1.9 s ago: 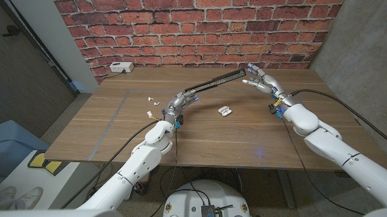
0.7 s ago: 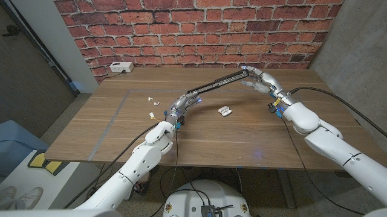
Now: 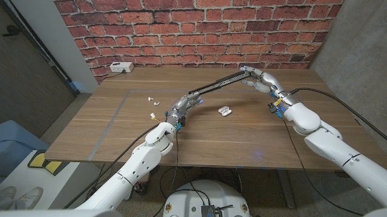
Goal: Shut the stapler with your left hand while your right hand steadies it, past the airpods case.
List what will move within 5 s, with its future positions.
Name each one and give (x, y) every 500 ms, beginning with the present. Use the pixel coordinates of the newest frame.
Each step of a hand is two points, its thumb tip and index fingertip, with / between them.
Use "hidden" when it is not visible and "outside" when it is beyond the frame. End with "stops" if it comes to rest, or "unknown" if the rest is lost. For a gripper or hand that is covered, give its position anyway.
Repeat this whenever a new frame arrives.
left robot hand: (199, 93)/(198, 96) (199, 94)/(199, 96) (200, 94)/(200, 97) (200, 95)/(200, 97) (201, 95)/(201, 97) (202, 95)/(202, 98) (201, 95)/(203, 99) (199, 94)/(203, 98) (195, 90)/(202, 96) (192, 89)/(201, 94) (192, 89)/(199, 93)
right robot hand: (242, 81)/(241, 68) (245, 81)/(242, 71) (247, 81)/(242, 72) (249, 82)/(243, 73) (250, 83)/(244, 74) (251, 83)/(244, 74) (249, 84)/(244, 75) (246, 85)/(243, 77) stops

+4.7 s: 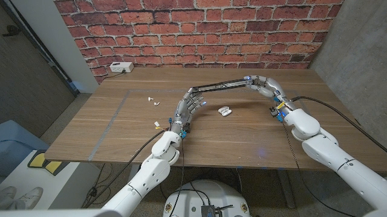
left robot hand: (192, 89)/(200, 93) (192, 89)/(199, 92) (193, 89)/(198, 91) (193, 89)/(197, 90) (192, 89)/(197, 90) (192, 89)/(196, 89) (191, 88)/(196, 89) (190, 87)/(194, 88) (188, 85)/(192, 85) (187, 84)/(188, 84) (188, 85)/(184, 83)

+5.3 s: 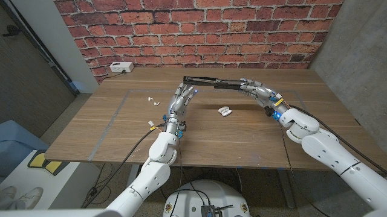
left robot hand: (190, 86)/(184, 83) (192, 86)/(185, 80) (193, 86)/(187, 76) (193, 86)/(189, 75) (192, 85)/(190, 77) (191, 85)/(189, 78) (191, 86)/(188, 79) (191, 86)/(188, 80) (192, 86)/(189, 80) (193, 84)/(190, 78) (195, 82)/(191, 76)

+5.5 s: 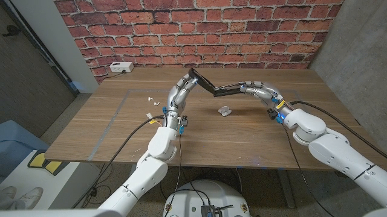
left robot hand: (196, 80)/(192, 74) (198, 75)/(195, 70) (200, 74)/(198, 68) (203, 73)/(202, 67) (209, 74)/(208, 68) (214, 76)/(214, 70) (214, 75)/(214, 70) (215, 76)/(212, 67) (214, 77)/(210, 66) (212, 77)/(209, 66) (209, 76)/(207, 67)
right robot hand: (241, 89)/(239, 83) (237, 85)/(235, 79) (232, 83)/(230, 77) (229, 82)/(226, 76) (225, 81)/(223, 74) (222, 81)/(221, 74) stops

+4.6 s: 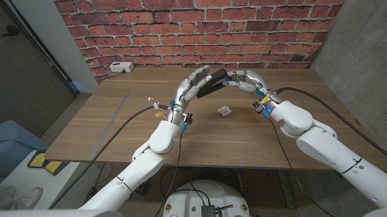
black stapler: (212, 83) (211, 84) (209, 85) (208, 86) (208, 87) (207, 89) stops
left robot hand: (211, 77)/(209, 66) (208, 76)/(207, 68) (206, 76)/(205, 69) (203, 75)/(203, 70) (203, 76)/(203, 71) (204, 77)/(205, 72) (203, 76)/(206, 72) (202, 76)/(206, 72) (202, 77)/(206, 74) (204, 78)/(208, 75) (205, 79)/(207, 76)
right robot hand: (223, 83)/(222, 75) (222, 83)/(221, 76) (221, 84)/(220, 76) (220, 84)/(218, 76) (219, 85)/(218, 77) (218, 87)/(216, 79) (218, 87)/(216, 79) (217, 87)/(216, 79) stops

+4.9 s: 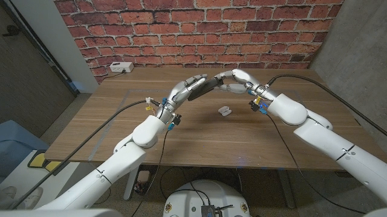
left robot hand: (205, 79)/(207, 75) (205, 81)/(207, 76) (207, 83)/(208, 78) (207, 84)/(208, 79) (207, 85)/(209, 81) (209, 86)/(210, 83) (210, 87)/(210, 84) (212, 89)/(209, 85) (215, 91)/(209, 86) stops

